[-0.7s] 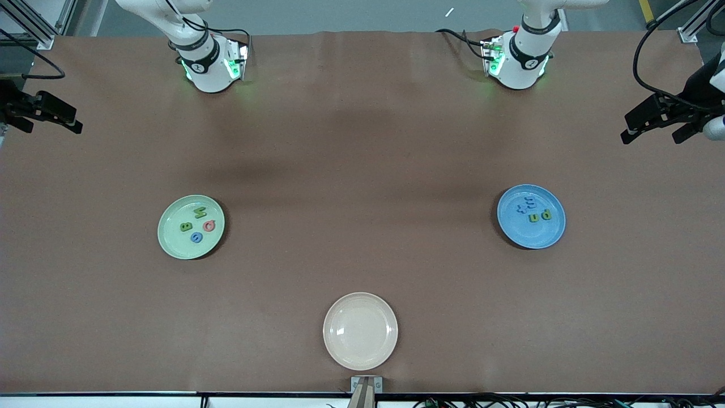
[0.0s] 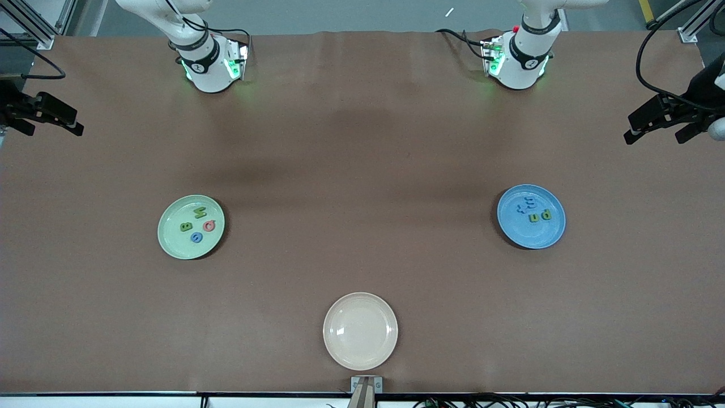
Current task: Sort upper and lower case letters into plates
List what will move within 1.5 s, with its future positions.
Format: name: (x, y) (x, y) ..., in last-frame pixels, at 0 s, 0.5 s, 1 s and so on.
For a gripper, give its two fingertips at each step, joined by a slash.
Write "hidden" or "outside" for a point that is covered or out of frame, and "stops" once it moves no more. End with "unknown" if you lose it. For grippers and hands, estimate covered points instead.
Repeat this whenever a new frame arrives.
robot's left gripper: (627, 142)/(674, 141) (629, 143)/(675, 141) (622, 144)/(669, 143) (621, 160)/(669, 159)

